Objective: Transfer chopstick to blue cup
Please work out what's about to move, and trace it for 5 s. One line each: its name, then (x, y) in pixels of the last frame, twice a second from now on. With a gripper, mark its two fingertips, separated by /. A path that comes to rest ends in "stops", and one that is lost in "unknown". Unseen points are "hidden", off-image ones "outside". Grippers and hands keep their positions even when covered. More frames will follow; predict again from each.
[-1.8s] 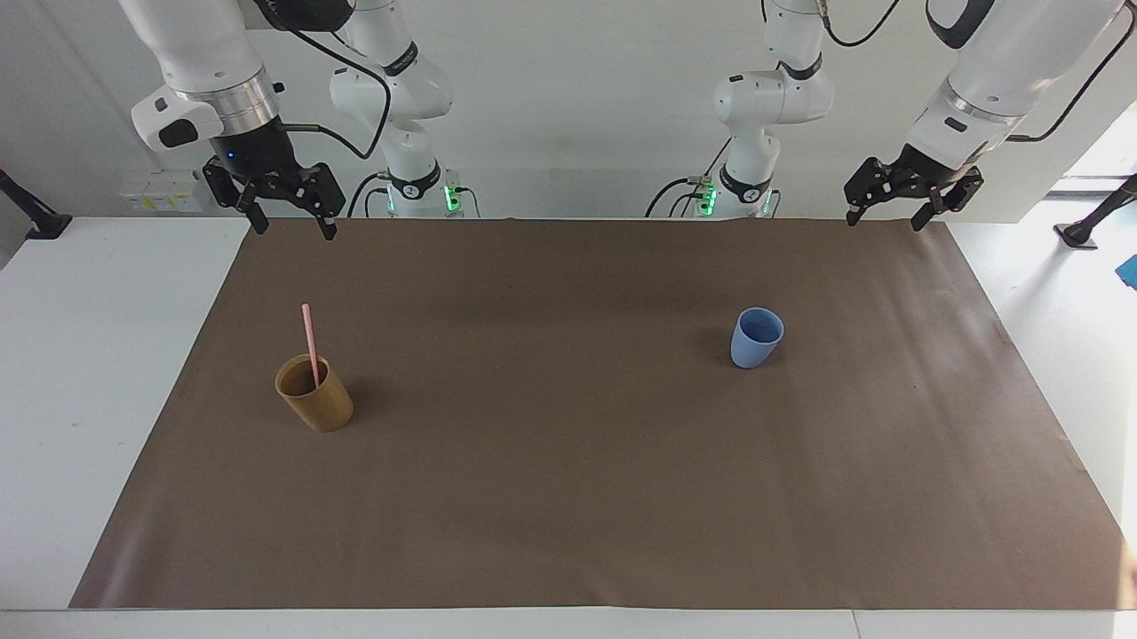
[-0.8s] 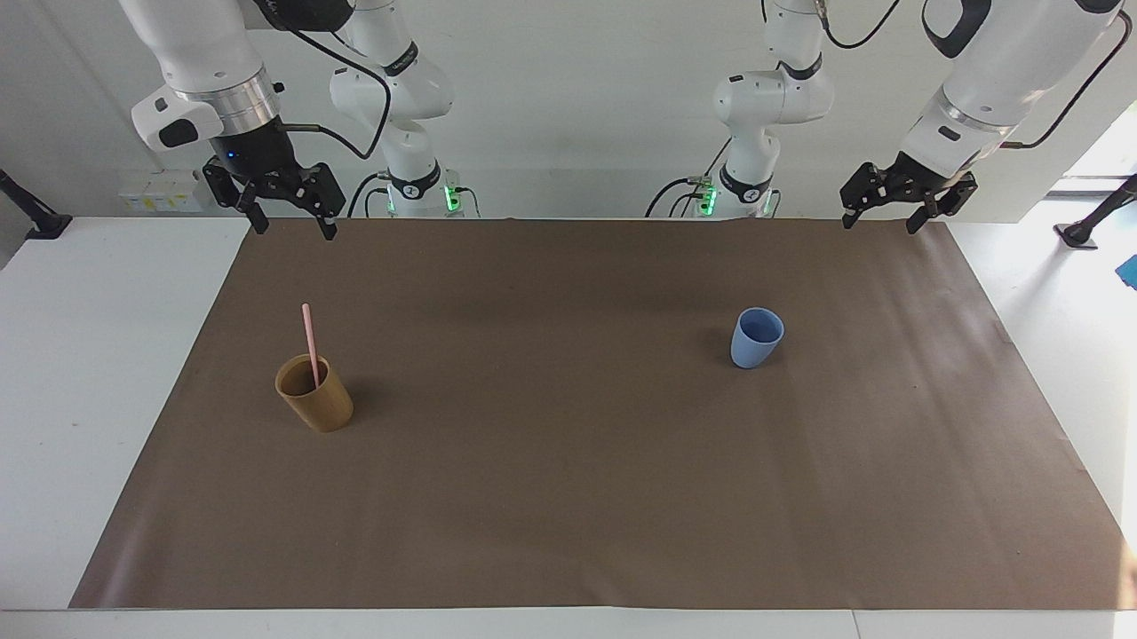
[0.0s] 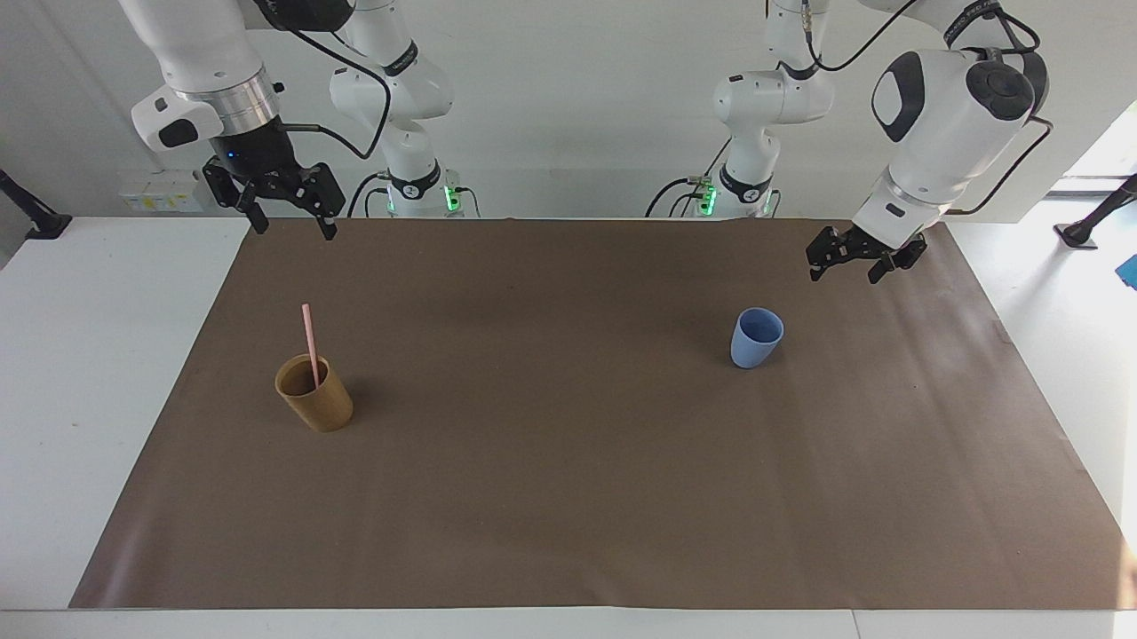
pink chopstick: (314, 362) (314, 362) (314, 362) (314, 362) (314, 362) (314, 362) (314, 362) (314, 362) (314, 362) (314, 362) (327, 333)
blue cup: (757, 337) (757, 337) (757, 337) (757, 337) (761, 340) (705, 320) (616, 307) (578, 318) (569, 333) (568, 341) (568, 343)
robot's left gripper: (818, 278)/(872, 280) (795, 306)/(845, 306) (767, 324)/(814, 324) (760, 340)/(787, 340) (776, 344)/(779, 344) (738, 321)/(741, 321) (623, 304)/(626, 304) (589, 323)/(591, 324) (586, 338)/(589, 338) (582, 341)/(595, 342) (580, 329)/(624, 331)
robot's right gripper: (265, 229)/(329, 234) (265, 229)/(329, 234) (265, 229)/(329, 234) (266, 227)/(329, 233) (251, 230)/(317, 233) (248, 233)/(315, 235) (243, 261)/(307, 261) (275, 308)/(329, 306) (299, 317)/(328, 316) (308, 318)/(313, 317) (285, 278)/(291, 278)

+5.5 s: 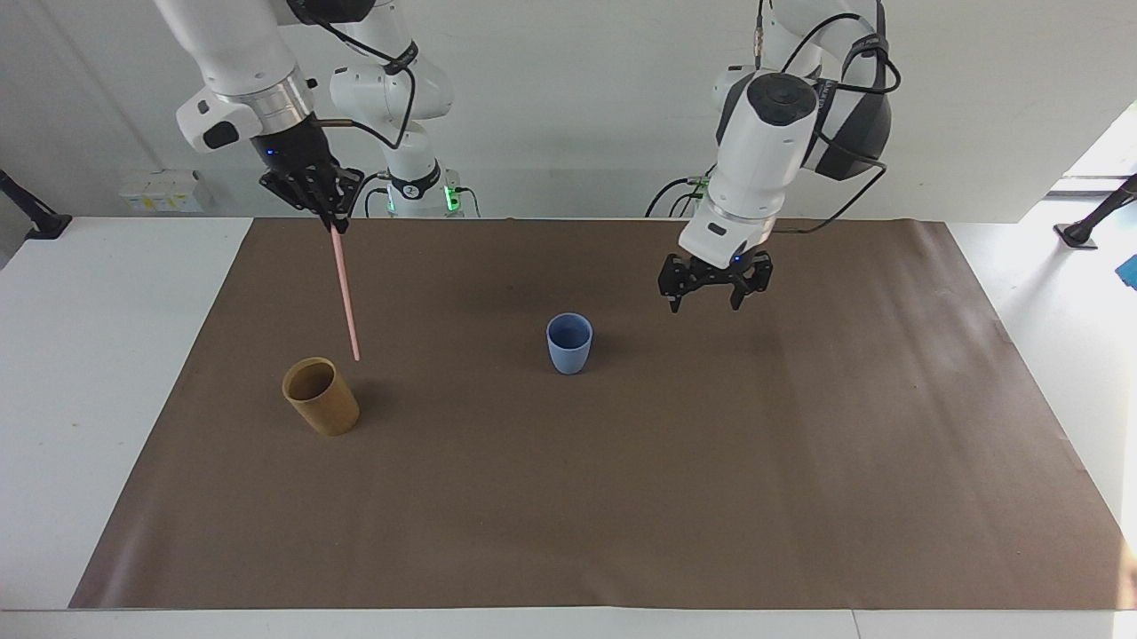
pink chopstick: (345, 289) (497, 278) (561, 281) (565, 289) (564, 303) (567, 316) stops
robot's left gripper: (675, 309)/(731, 306) (783, 303)/(841, 306) (840, 274)/(900, 280) (854, 214)/(918, 220) (858, 206)/(923, 212) (860, 210)/(924, 215) (859, 209)/(923, 215) (869, 210)/(932, 215) stops
robot's right gripper: (334, 228)/(339, 228) (505, 220)/(510, 222) (568, 227)/(572, 229) (569, 235)/(573, 237) (569, 260)/(573, 263) (569, 276)/(574, 278) (560, 276)/(582, 290) (501, 279)/(545, 297) (374, 249)/(431, 259) (316, 211)/(383, 218) (314, 217)/(382, 220)

